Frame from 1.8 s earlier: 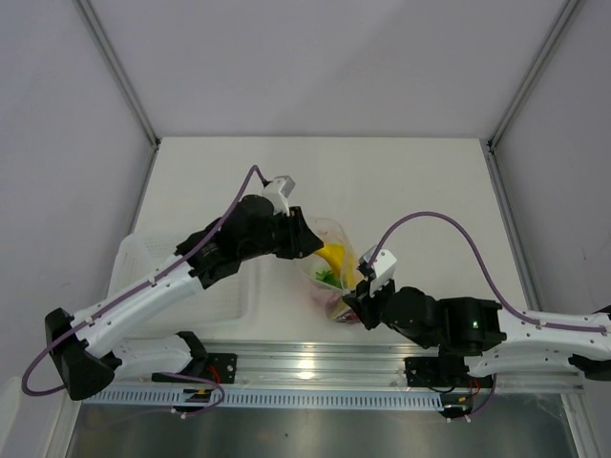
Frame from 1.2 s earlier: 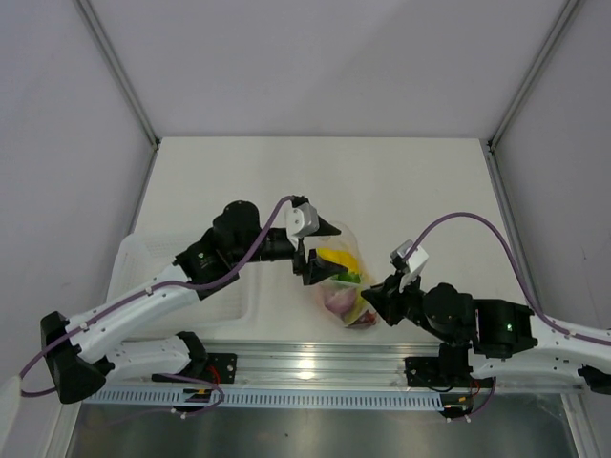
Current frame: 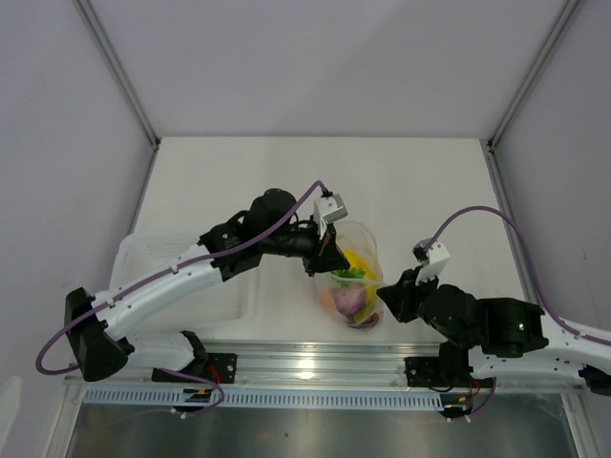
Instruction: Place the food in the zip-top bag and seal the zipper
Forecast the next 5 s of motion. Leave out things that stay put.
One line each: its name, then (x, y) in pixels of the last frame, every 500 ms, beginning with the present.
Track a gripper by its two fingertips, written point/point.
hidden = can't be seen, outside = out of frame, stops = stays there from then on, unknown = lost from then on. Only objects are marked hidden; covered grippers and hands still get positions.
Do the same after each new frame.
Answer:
clear zip-top bag of toy food: (349, 277) (349, 278) (351, 284) (348, 284) (353, 283) (362, 281) (370, 278) (369, 289) (368, 308) (367, 320) (362, 319)
robot's left gripper: (350, 266)/(350, 266) (342, 270)/(342, 270) (334, 291)/(334, 291) (336, 266)/(336, 266) (342, 294)/(342, 294) (341, 303)/(341, 303) (325, 243)/(341, 273) (364, 252)/(360, 297) (392, 288)/(369, 324) (392, 310)/(376, 333) (372, 310)/(372, 310)
robot's right gripper: (379, 289)/(380, 289) (373, 291)/(374, 290) (376, 290)/(377, 290) (376, 289)/(377, 289) (378, 290)/(378, 289) (380, 291)/(381, 291) (381, 292)/(382, 291) (376, 301)/(377, 300) (376, 312)/(377, 312) (381, 315)/(382, 315) (384, 311)/(384, 311)

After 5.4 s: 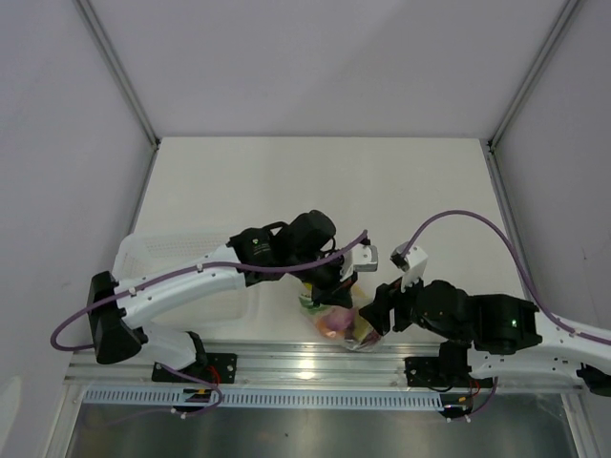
clear zip-top bag of toy food: (340, 314) (332, 309) (331, 304) (332, 303) (332, 303) (333, 303) (333, 303) (332, 302) (336, 299) (326, 305) (321, 311)
robot's left gripper: (352, 306)/(352, 306) (346, 304)/(346, 304) (347, 301)/(349, 304) (354, 265)/(362, 289) (366, 269)/(371, 289) (368, 281)/(368, 286) (366, 288)/(366, 288) (366, 289)/(366, 289) (354, 285)/(354, 285) (336, 285)/(336, 285) (333, 290)/(333, 290)
robot's right gripper: (360, 309)/(379, 297) (356, 306)/(360, 302) (355, 297)/(355, 297) (356, 297)/(356, 297) (355, 298)/(355, 298) (356, 297)/(356, 297) (356, 299)/(356, 299) (356, 296)/(356, 296) (369, 280)/(369, 280) (367, 281)/(367, 281) (346, 281)/(357, 271)

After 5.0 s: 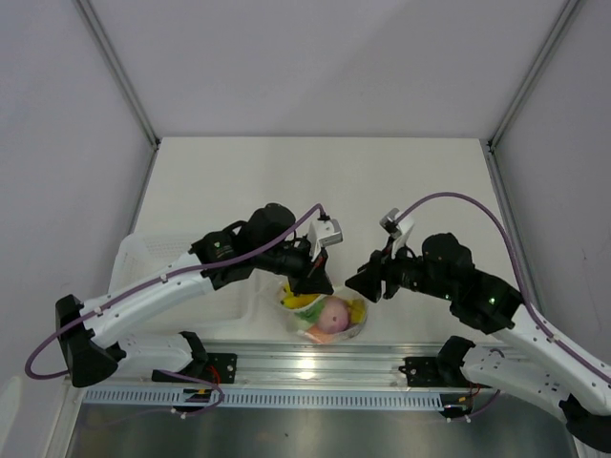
robot's left gripper: (333, 290)/(333, 290) (328, 295)/(328, 295) (328, 296)/(328, 296) (328, 289)/(328, 289) (316, 285)/(316, 285) (303, 285)/(303, 285) (298, 291)/(298, 291) (299, 292)/(299, 292) (301, 292)/(301, 292) (301, 291)/(301, 291) (290, 281)/(290, 281)
robot's right gripper: (346, 281)/(356, 271) (335, 302)/(339, 293) (332, 301)/(333, 299) (335, 290)/(335, 290) (344, 279)/(344, 279) (351, 277)/(351, 277) (344, 287)/(350, 282) (318, 288)/(322, 282) (305, 294)/(306, 291) (305, 292)/(305, 292) (322, 280)/(322, 280)

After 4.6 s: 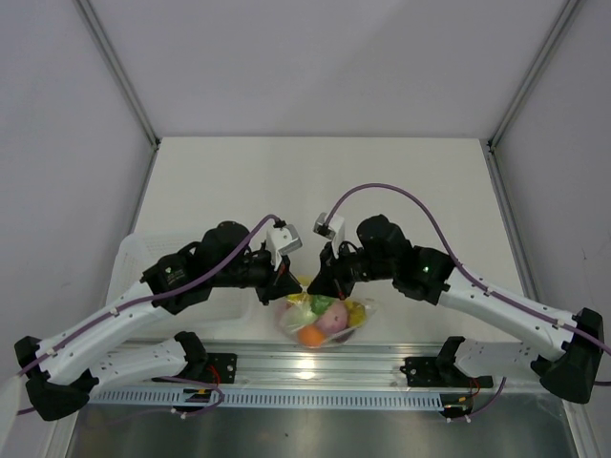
clear zip-top bag of toy food: (324, 313) (330, 308) (337, 303) (343, 291) (346, 260) (360, 232) (368, 228) (364, 232) stops
robot's left gripper: (301, 288)/(301, 288) (285, 280)/(285, 280) (273, 276)/(280, 284) (250, 249)/(279, 270) (250, 251)/(278, 272) (257, 260)/(281, 282) (258, 261)/(283, 283) (260, 264)/(284, 284) (274, 264)/(297, 279) (281, 264)/(296, 277) (273, 271)/(278, 291)
robot's right gripper: (309, 288)/(309, 288) (323, 280)/(323, 280) (326, 280)/(326, 280) (327, 267)/(327, 267) (344, 230)/(344, 230) (383, 199)/(383, 199) (395, 217)/(395, 217) (389, 205)/(398, 208) (382, 196)/(410, 203) (397, 253)/(425, 257) (400, 272)/(422, 283)

